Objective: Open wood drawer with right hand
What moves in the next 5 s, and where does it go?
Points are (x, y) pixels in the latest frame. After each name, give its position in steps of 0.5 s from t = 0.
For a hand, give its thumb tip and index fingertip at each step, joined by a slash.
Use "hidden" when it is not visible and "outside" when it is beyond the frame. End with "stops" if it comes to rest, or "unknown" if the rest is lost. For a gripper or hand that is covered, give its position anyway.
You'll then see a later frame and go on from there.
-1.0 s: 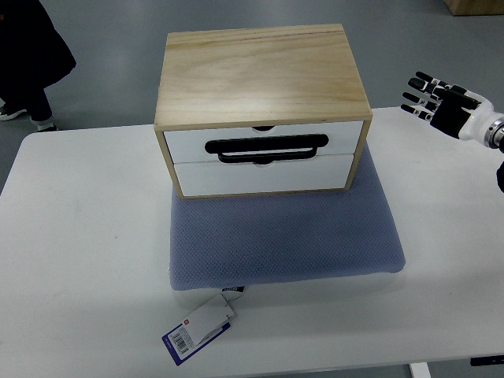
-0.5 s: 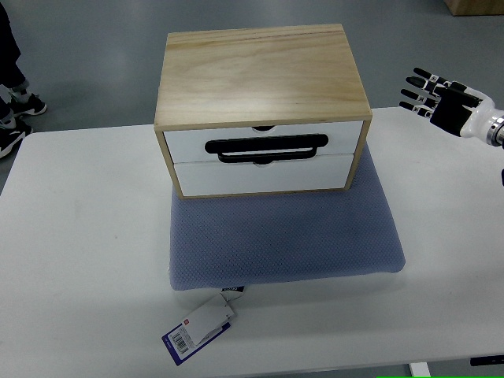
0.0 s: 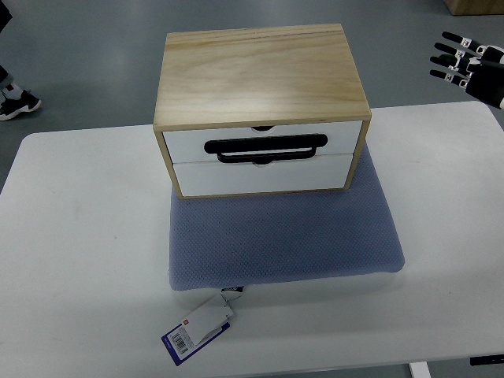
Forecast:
black and white robot hand: (433, 59)/(443, 34) (468, 49)/(462, 5) (426, 69)/(397, 4) (361, 111)/(309, 37) (307, 172)/(247, 104) (303, 194)/(249, 134) (302, 195)/(253, 139) (303, 198)/(258, 143) (305, 201)/(262, 147) (303, 208)/(259, 153) (300, 220)/(252, 165)

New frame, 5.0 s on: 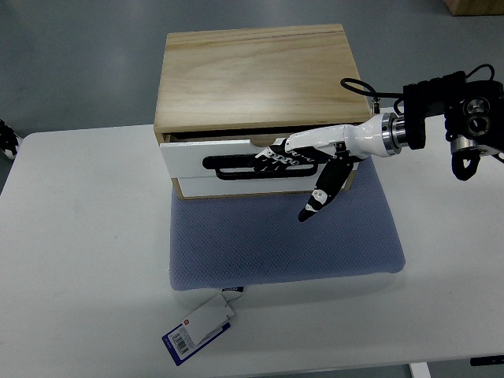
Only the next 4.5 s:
white-fronted wooden drawer with black handle: (263, 152) (264, 155) (265, 158) (266, 160) stops
black and white robot hand: (300, 220)/(252, 165) (305, 227)/(253, 172) (309, 235)/(254, 179) (314, 239)/(256, 183) (317, 242)/(257, 186) (320, 236)/(260, 179) (324, 223)/(265, 164) (333, 193)/(273, 128) (377, 108)/(338, 44) (433, 46)/(421, 12)

